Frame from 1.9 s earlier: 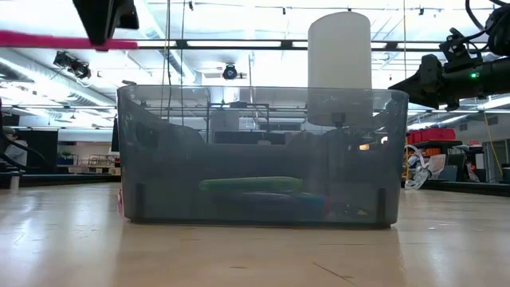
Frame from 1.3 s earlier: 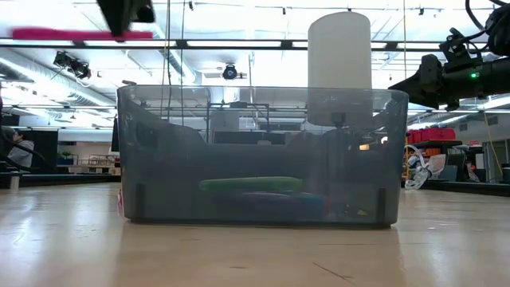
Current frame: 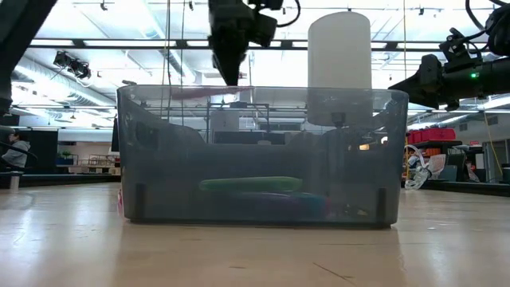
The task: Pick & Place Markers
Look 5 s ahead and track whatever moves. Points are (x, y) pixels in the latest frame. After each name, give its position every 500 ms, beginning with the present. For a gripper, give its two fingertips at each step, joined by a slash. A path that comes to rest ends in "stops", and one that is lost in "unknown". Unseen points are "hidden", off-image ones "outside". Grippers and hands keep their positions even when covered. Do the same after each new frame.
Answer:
pink marker: (212, 92) (230, 110) (247, 127) (262, 145) (263, 165) (265, 182) (265, 194) stops
robot's left gripper: (235, 93)/(235, 92) (257, 119)/(257, 119) (262, 136)/(262, 136) (279, 138)/(279, 139) (275, 161)/(275, 162) (275, 170)/(275, 171) (271, 170)/(271, 172) (273, 169)/(273, 171) (271, 139)/(275, 139) (260, 124)/(263, 120) (255, 122)/(258, 116)

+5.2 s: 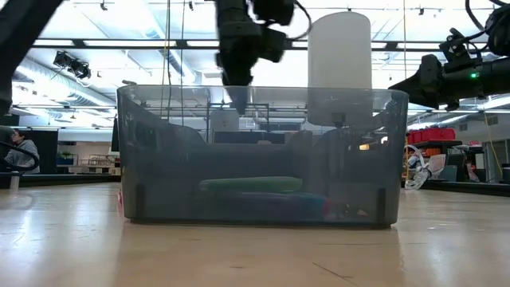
robot's left gripper: (243, 114)/(245, 106) (184, 111)/(185, 102) (147, 111)/(146, 101) (125, 113)/(121, 102) (141, 112)/(116, 102) (156, 106)/(117, 101) (150, 119)/(107, 116) (139, 150)/(93, 151) (136, 173)/(87, 175) (129, 192)/(77, 192) (112, 199)/(66, 197)

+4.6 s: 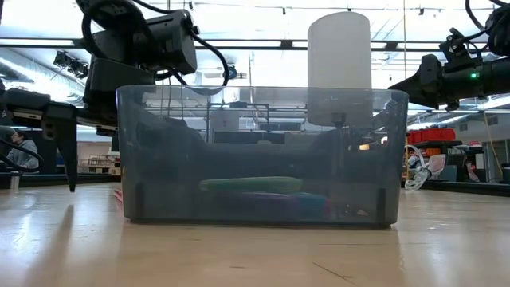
pink marker: (123, 197) (117, 196) (114, 195) (119, 191) (121, 177) (118, 123) (125, 73) (130, 25) (161, 21) (229, 27) (264, 65)
robot's left gripper: (129, 192)/(76, 192) (107, 202)/(62, 200) (112, 202)/(78, 202) (105, 202)/(98, 202) (116, 181)/(111, 181) (108, 133)/(103, 132) (117, 87)/(112, 87) (125, 37)/(121, 35) (137, 41)/(133, 39) (209, 38)/(207, 37) (244, 73)/(243, 72)

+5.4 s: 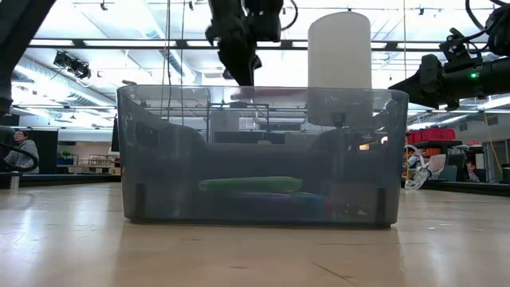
pink marker: (269, 94) (267, 111) (268, 135) (270, 159) (271, 176) (271, 184) (271, 191) stops
robot's left gripper: (252, 96)/(252, 96) (254, 114)/(254, 114) (257, 131)/(257, 131) (256, 155)/(256, 155) (251, 173)/(251, 172) (250, 174)/(250, 174) (252, 174)/(253, 173) (257, 161)/(257, 160) (257, 120)/(257, 117) (229, 94)/(229, 84) (202, 81)/(198, 67)

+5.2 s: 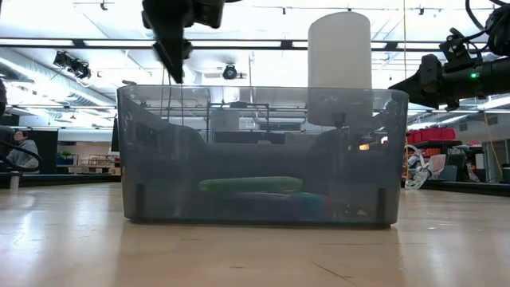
yellow marker: hidden hidden hidden hidden hidden hidden hidden hidden (4, 165) (14, 122) (29, 77)
robot's left gripper: (182, 83)/(180, 67) (105, 92)/(118, 76) outside/(26, 119) outside outside outside outside outside outside outside (22, 58)/(24, 57)

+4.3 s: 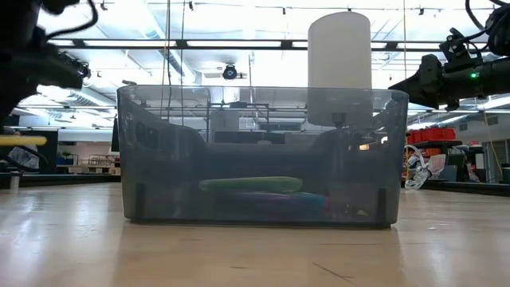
yellow marker: (8, 140) (23, 95) (38, 50) (45, 10) (85, 3) (163, 29) (209, 61) (233, 91) (249, 120) (259, 151) (260, 176)
robot's left gripper: outside (11, 81)/(14, 80) (26, 37)/(25, 34) (51, 16)/(46, 11) outside (178, 29)/(176, 26) (208, 67)/(207, 66) (232, 92)/(232, 92) (258, 118)/(258, 118) (263, 147)/(263, 147) (257, 176)/(257, 176)

